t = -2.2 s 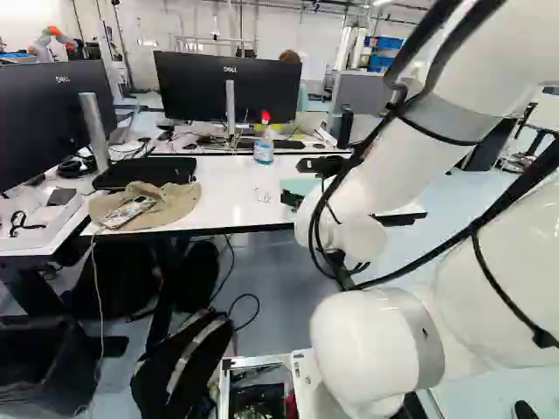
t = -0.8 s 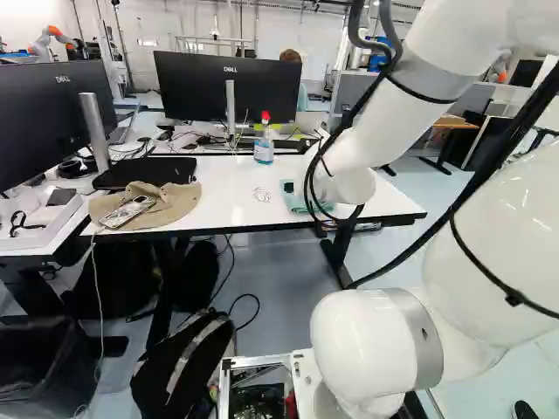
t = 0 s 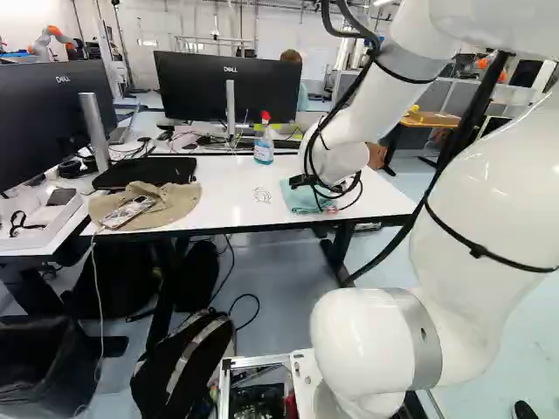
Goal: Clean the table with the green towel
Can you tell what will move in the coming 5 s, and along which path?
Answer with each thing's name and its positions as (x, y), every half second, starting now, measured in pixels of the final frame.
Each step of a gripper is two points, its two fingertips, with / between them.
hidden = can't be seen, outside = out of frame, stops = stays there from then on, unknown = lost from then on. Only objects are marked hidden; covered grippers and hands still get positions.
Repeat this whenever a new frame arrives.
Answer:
green towel: (307, 196) (307, 196) (307, 196) (307, 195) (306, 194) (302, 190) (293, 185) (281, 182) (268, 182) (256, 183) (248, 185)
robot's right gripper: (295, 188)/(330, 191) (295, 185)/(328, 188) (294, 190)/(327, 193) (304, 192)/(315, 193) (308, 192)/(311, 192) (304, 182)/(307, 182) (292, 172)/(295, 172) (279, 172)/(282, 172) (267, 172)/(270, 172) (254, 172)/(257, 172) (244, 174)/(247, 173)

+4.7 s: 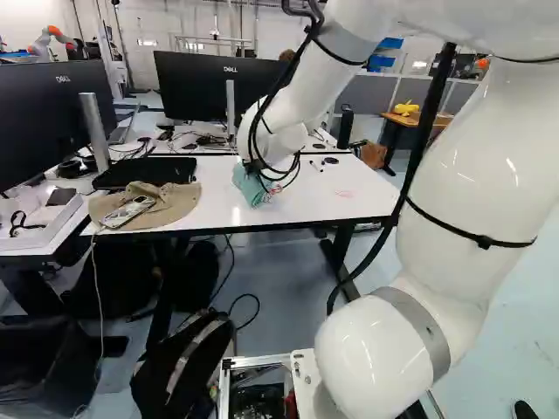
green towel: (251, 183) (245, 186) (246, 190) (248, 192) (251, 193) (254, 195) (261, 195) (268, 196) (264, 190) (255, 189) (249, 193)
robot's right gripper: (248, 172)/(251, 172) (244, 174)/(247, 173) (244, 181)/(247, 181) (245, 186)/(248, 186) (247, 195)/(249, 194) (252, 197)/(255, 197) (265, 199)/(268, 199) (272, 194)/(274, 194) (269, 187)/(272, 187) (258, 185)/(261, 185) (249, 190)/(252, 190)

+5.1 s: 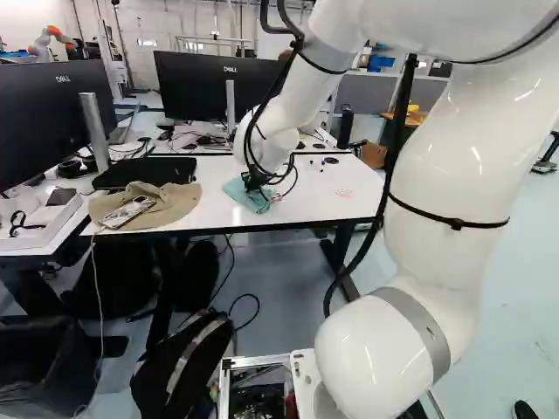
green towel: (248, 194) (249, 200) (257, 203) (267, 199) (267, 193) (264, 188) (254, 188) (245, 193) (241, 199) (243, 203) (247, 205)
robot's right gripper: (249, 191)/(252, 191) (249, 199)/(252, 198) (261, 201)/(264, 201) (273, 197)/(276, 197) (275, 190)/(277, 190) (268, 184)/(271, 184) (256, 184)/(259, 184) (246, 189)/(249, 189) (241, 196)/(244, 195) (246, 203)/(249, 203) (250, 200)/(253, 200)

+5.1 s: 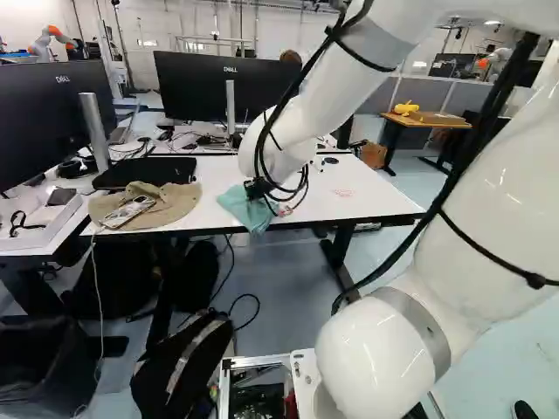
green towel: (247, 206) (248, 202) (245, 203) (243, 206) (244, 205) (247, 200) (252, 195) (256, 187) (256, 189) stops
robot's right gripper: (250, 198)/(253, 198) (250, 190)/(253, 190) (242, 194)/(246, 193) (238, 198)/(241, 197) (238, 198)/(241, 197) (240, 191)/(243, 191) (253, 183)/(256, 183) (257, 176)/(260, 176) (255, 179)/(258, 179) (255, 186)/(258, 185) (255, 189)/(258, 189)

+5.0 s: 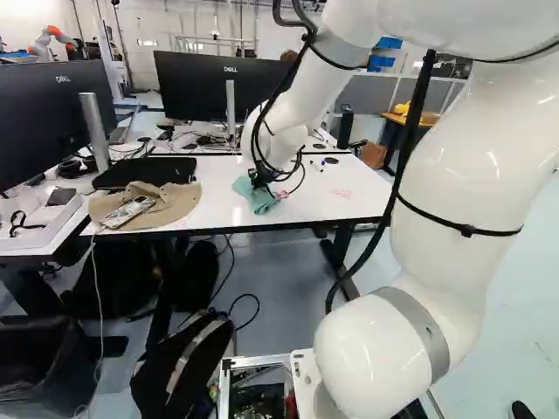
green towel: (256, 194) (258, 194) (258, 192) (256, 187) (252, 183) (248, 187) (253, 191) (261, 189) (264, 186) (258, 185) (252, 187)
robot's right gripper: (255, 189)/(258, 189) (257, 197)/(260, 197) (259, 192)/(261, 192) (259, 186)/(262, 185) (248, 184)/(251, 183) (243, 189)/(246, 189) (253, 193)/(256, 193) (265, 191)/(268, 191) (264, 185)/(266, 185) (253, 184)/(255, 184) (248, 190)/(251, 190)

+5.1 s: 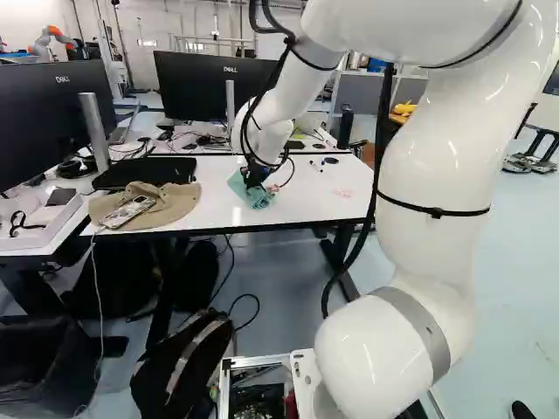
green towel: (251, 188) (251, 187) (251, 185) (252, 190) (258, 197) (265, 203) (269, 203) (273, 192) (282, 180) (293, 177) (304, 175)
robot's right gripper: (249, 190)/(251, 190) (248, 183)/(251, 183) (248, 177)/(251, 176) (249, 182)/(252, 182) (256, 189)/(259, 189) (266, 196)/(269, 196) (267, 196)/(270, 195) (270, 180)/(273, 180) (279, 169)/(282, 169) (291, 166)/(294, 166) (304, 165)/(307, 166)

